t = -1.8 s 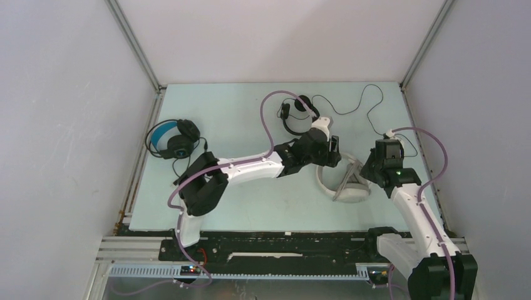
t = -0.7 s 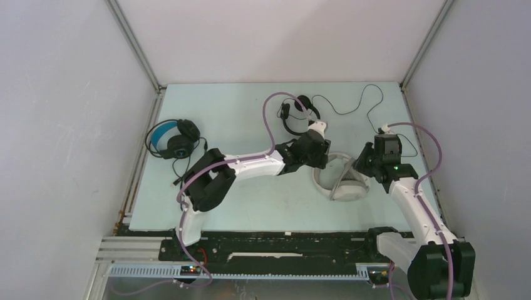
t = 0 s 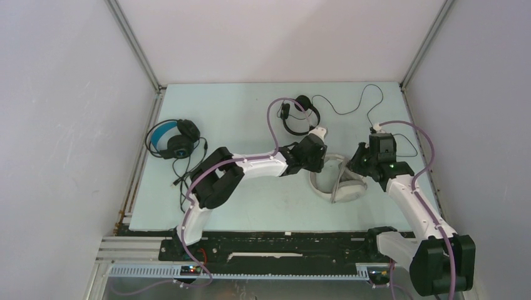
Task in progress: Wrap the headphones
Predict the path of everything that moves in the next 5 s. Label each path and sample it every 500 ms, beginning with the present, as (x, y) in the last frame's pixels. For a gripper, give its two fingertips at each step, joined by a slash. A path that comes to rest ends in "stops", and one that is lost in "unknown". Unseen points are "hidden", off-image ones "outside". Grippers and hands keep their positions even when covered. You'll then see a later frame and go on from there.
white headphones with cable: (338, 177) (344, 179) (353, 180) (360, 178) (360, 178) (358, 178) (356, 178) (354, 178) (351, 178) (349, 178) (347, 178)
robot's left gripper: (316, 163)/(323, 166) (324, 163)/(326, 164) (336, 165)/(338, 166) (337, 166)/(342, 167) (334, 165)/(345, 167) (330, 159)/(342, 162) (326, 166)/(337, 170) (328, 167)/(339, 170) (329, 167)/(339, 170) (334, 168)/(335, 168) (327, 165)/(327, 165)
robot's right gripper: (347, 165)/(349, 166) (352, 168)/(354, 168) (362, 171)/(364, 172) (359, 172)/(363, 175) (358, 164)/(363, 166) (388, 144)/(394, 152) (403, 157)/(405, 168) (401, 164)/(402, 175) (401, 171)/(401, 174) (396, 166)/(397, 168) (392, 149)/(393, 151)

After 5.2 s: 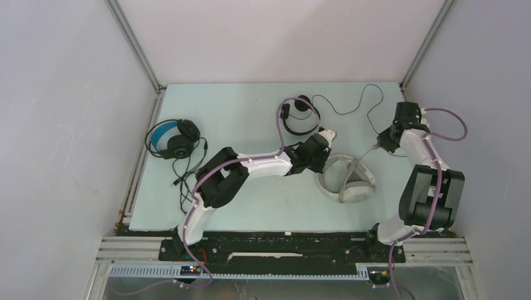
white headphones with cable: (346, 178) (345, 178) (344, 178) (344, 178) (344, 178) (344, 178) (343, 178) (340, 179) (336, 180) stops
robot's left gripper: (323, 165)/(323, 165) (322, 165)/(322, 165) (321, 165)/(321, 165) (321, 165)/(321, 165) (321, 165)/(321, 165) (321, 165)/(321, 165) (321, 165)/(321, 165) (316, 165)/(316, 165) (306, 165)/(316, 171) (309, 168)/(311, 169) (309, 168)/(309, 169)
robot's right gripper: (381, 143)/(382, 145) (365, 138)/(368, 139) (357, 143)/(360, 144) (351, 153)/(354, 154) (347, 164)/(350, 166) (358, 145)/(366, 150) (379, 153)/(385, 163) (362, 146)/(372, 156) (361, 148)/(372, 157) (370, 152)/(380, 164) (375, 163)/(380, 176)

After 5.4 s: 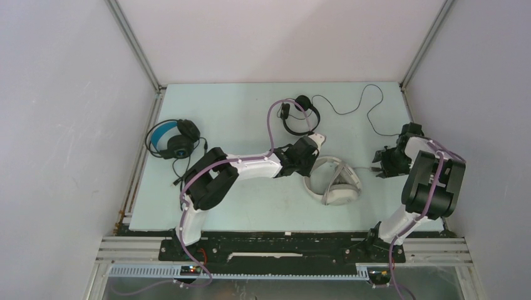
robot's right gripper: (375, 163)/(378, 176) (377, 169)/(378, 172) (369, 150)/(371, 153) (354, 139)/(357, 141) (339, 141)/(342, 141) (330, 151)/(333, 151) (324, 159)/(327, 158) (319, 180)/(319, 179) (330, 158)/(337, 160) (332, 142)/(344, 144) (334, 144)/(347, 149)

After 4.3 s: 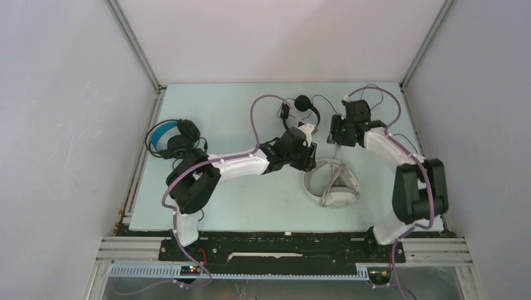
robot's left gripper: (306, 162)/(315, 165) (302, 165)/(311, 169) (300, 163)/(309, 166) (285, 147)/(294, 148) (289, 132)/(299, 131) (302, 130)/(311, 127) (308, 132)/(315, 128) (314, 135)/(320, 131) (311, 139)/(317, 136) (316, 137)/(316, 137) (318, 140)/(318, 140)
robot's right gripper: (328, 141)/(339, 143) (337, 146)/(349, 150) (337, 146)/(344, 148) (334, 142)/(337, 143) (321, 139)/(323, 138) (315, 145)/(317, 143) stops

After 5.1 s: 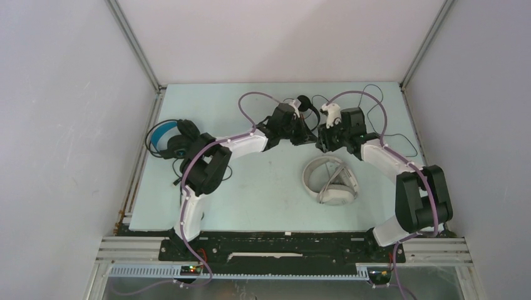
robot's left gripper: (318, 141)/(318, 141) (332, 144)/(332, 144) (331, 162)/(331, 162) (330, 165)/(330, 165) (329, 168)/(330, 169) (324, 172)/(327, 174) (321, 170)/(325, 173) (319, 171)/(323, 174) (297, 165)/(302, 166) (284, 165)/(289, 167) (284, 165)/(289, 166)
robot's right gripper: (317, 145)/(324, 141) (340, 148)/(350, 150) (341, 154)/(350, 156) (332, 161)/(340, 163) (335, 165)/(338, 166) (333, 168)/(336, 168) (333, 168)/(336, 168) (334, 166)/(337, 166) (315, 143)/(322, 139) (304, 159)/(308, 153) (311, 156)/(312, 156)

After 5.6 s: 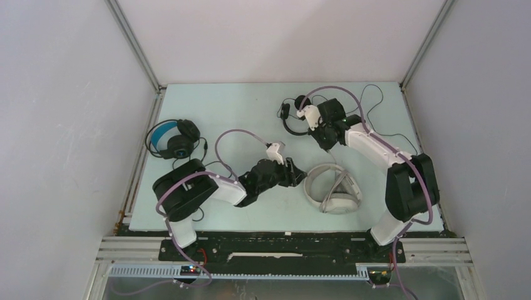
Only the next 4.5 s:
white headphones with cable: (333, 189) (331, 192) (328, 194) (325, 197) (325, 196) (325, 194) (326, 192) (327, 190) stops
robot's left gripper: (297, 172)/(306, 173) (303, 176)/(309, 177) (306, 177)/(308, 177) (305, 177)/(307, 177) (305, 175)/(306, 175) stops
robot's right gripper: (322, 145)/(322, 145) (328, 159)/(328, 159) (327, 175)/(327, 175) (322, 184)/(325, 183) (326, 183)/(329, 183) (336, 159)/(343, 160) (328, 159)/(337, 158) (320, 160)/(326, 158) (350, 155)/(350, 155) (344, 157)/(344, 157)

